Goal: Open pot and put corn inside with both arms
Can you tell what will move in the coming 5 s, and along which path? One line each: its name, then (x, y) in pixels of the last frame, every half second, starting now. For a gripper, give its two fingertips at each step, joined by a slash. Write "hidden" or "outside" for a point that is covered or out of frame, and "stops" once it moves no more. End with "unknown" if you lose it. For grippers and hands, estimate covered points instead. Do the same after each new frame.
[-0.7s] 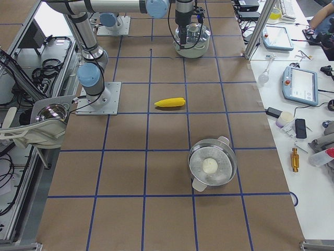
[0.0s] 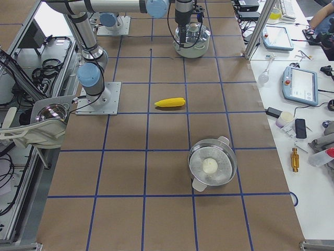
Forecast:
left gripper: (182, 44)/(182, 41) (182, 44)/(182, 41) (182, 44)/(182, 40) (182, 44)/(182, 40) (182, 45)/(182, 41) (181, 46)/(181, 42) (182, 50)/(182, 46) (184, 63)/(184, 59) (184, 77)/(184, 73) (179, 95)/(179, 90) (177, 106)/(176, 101)

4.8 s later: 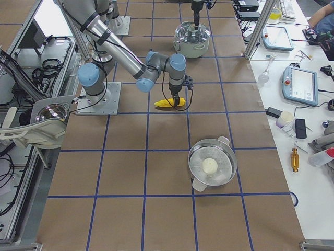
yellow corn cob: (170, 102) (172, 102) (173, 102) (181, 77) (191, 46) (195, 31) (193, 33) (191, 34) (191, 36) (191, 38) (191, 40)
left gripper: (176, 106)/(176, 101) (178, 105)/(177, 100) (179, 104)/(178, 100) (186, 80)/(186, 76) (195, 49)/(195, 46) (198, 34)/(198, 30) (196, 35)/(196, 32) (194, 37)/(194, 34) (193, 40)/(193, 37) (193, 44)/(193, 41) (192, 48)/(192, 44)

